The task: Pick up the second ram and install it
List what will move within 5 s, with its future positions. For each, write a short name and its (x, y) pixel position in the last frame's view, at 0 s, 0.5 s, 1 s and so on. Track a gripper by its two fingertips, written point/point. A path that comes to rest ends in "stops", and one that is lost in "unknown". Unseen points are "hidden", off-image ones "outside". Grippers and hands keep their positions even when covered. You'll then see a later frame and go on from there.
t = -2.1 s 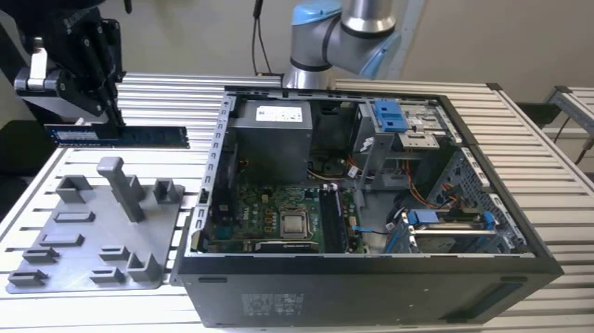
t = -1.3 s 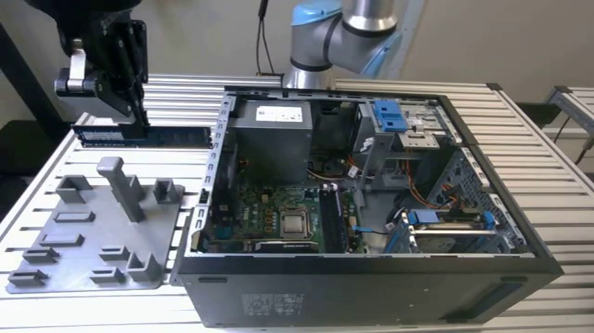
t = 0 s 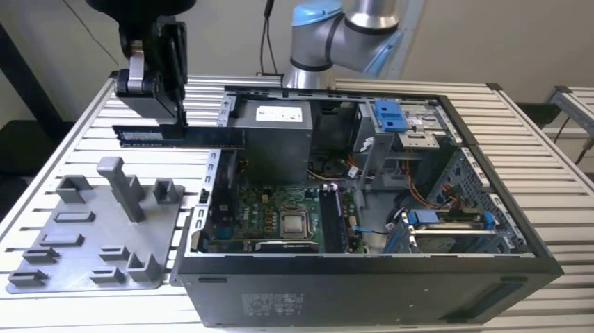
RAM stick with white label: (179, 137) (194, 137) (208, 137) (220, 137) (231, 137) (241, 137) (251, 137) (263, 137) (275, 137) (285, 137) (295, 137)
gripper: (174, 138)/(174, 140) (189, 137)/(188, 140) (202, 137)/(202, 139) (214, 137)/(214, 139) (225, 137)/(225, 139) (236, 136)/(236, 139) (247, 136)/(247, 139) (258, 136)/(258, 138) (269, 136)/(269, 138) (279, 136)/(279, 138) (289, 136)/(289, 138)

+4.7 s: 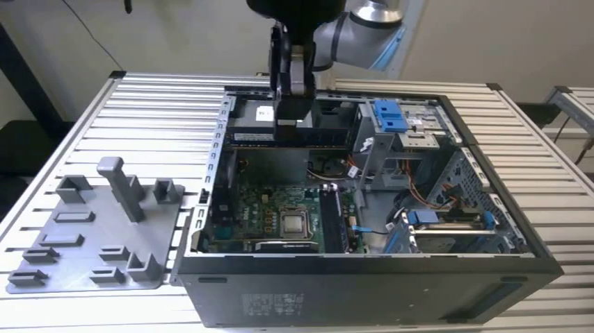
RAM stick with white label: (289, 137) (299, 138) (311, 138) (324, 138) (335, 138) (346, 138) (357, 138) (367, 138) (374, 139) stops
gripper: (283, 136)/(283, 138) (293, 135)/(294, 138) (305, 135)/(305, 138) (318, 135)/(318, 137) (330, 135)/(330, 137) (341, 135)/(342, 137) (352, 134)/(353, 137) (362, 134)/(363, 136) (370, 134)/(371, 136) stops

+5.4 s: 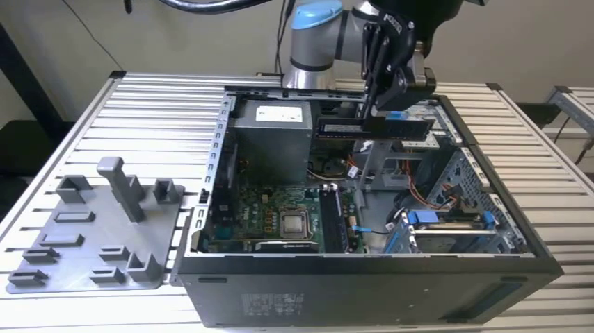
RAM stick with white label: (374, 129) (371, 121) (368, 114) (367, 108) (365, 103) (363, 98) (362, 95) stops
gripper: (369, 125)/(370, 127) (366, 117)/(367, 119) (363, 109)/(364, 111) (361, 104)/(361, 105) (359, 99)/(360, 101) (357, 94)/(357, 95) (355, 91)/(356, 93) stops

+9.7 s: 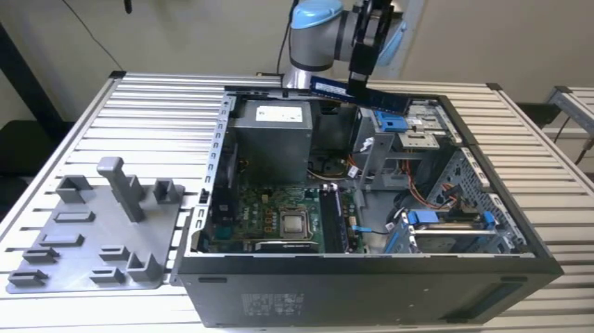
RAM stick with white label: (360, 96) (360, 97) (360, 97) (360, 97) (360, 97) (360, 99) (360, 99) (361, 101) (362, 104) (363, 106) (364, 108)

